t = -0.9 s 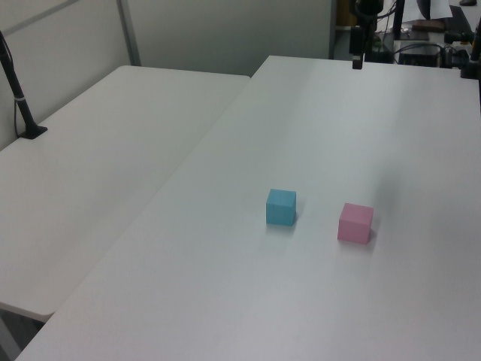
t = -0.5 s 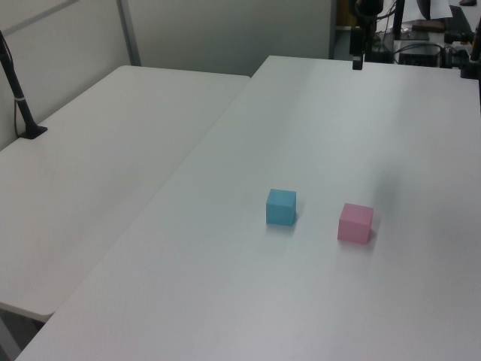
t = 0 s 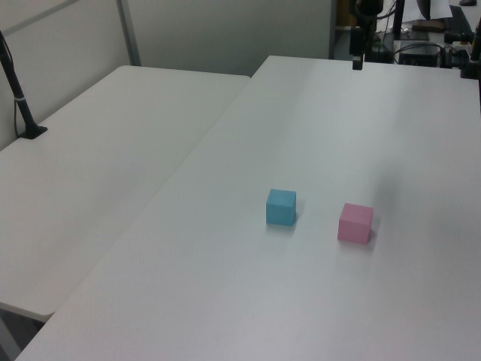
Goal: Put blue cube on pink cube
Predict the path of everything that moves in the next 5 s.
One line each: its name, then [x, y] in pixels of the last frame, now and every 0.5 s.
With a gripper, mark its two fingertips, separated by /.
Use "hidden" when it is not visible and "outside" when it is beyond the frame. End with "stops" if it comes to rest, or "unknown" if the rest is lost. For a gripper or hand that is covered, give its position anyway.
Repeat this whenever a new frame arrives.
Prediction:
blue cube: [281, 208] [281, 208] [281, 208] [281, 208] [281, 208] [281, 208] [281, 208] [281, 208] [278, 206] [280, 172] [298, 151]
gripper: [367, 55]/[358, 70] [366, 58]/[357, 73] [349, 78]/[343, 94] [326, 111]/[318, 129] [298, 152]/[289, 172] [290, 179]/[281, 202] [286, 187]/[277, 210] [282, 192]/[274, 212] [279, 197]/[274, 210] [273, 154]/[268, 166] [290, 139]/[284, 150]

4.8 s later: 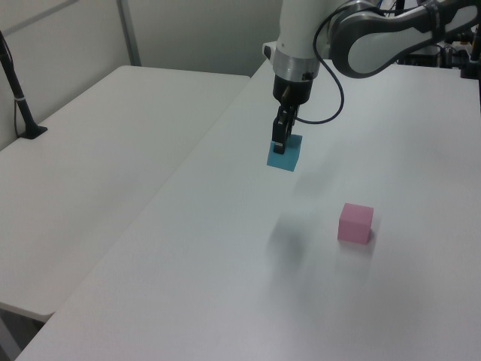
blue cube: [285, 152] [318, 150] [349, 156] [362, 173] [359, 194] [357, 206] stops
gripper: [284, 141]/[278, 152] [313, 134]/[307, 145] [352, 147]/[350, 159] [359, 160]/[357, 173] [355, 184]/[353, 198] [352, 195]/[351, 209] [357, 192]/[354, 217] [356, 188]/[353, 212] [360, 176]/[355, 200] [358, 168]/[353, 191] [359, 156]/[353, 179]

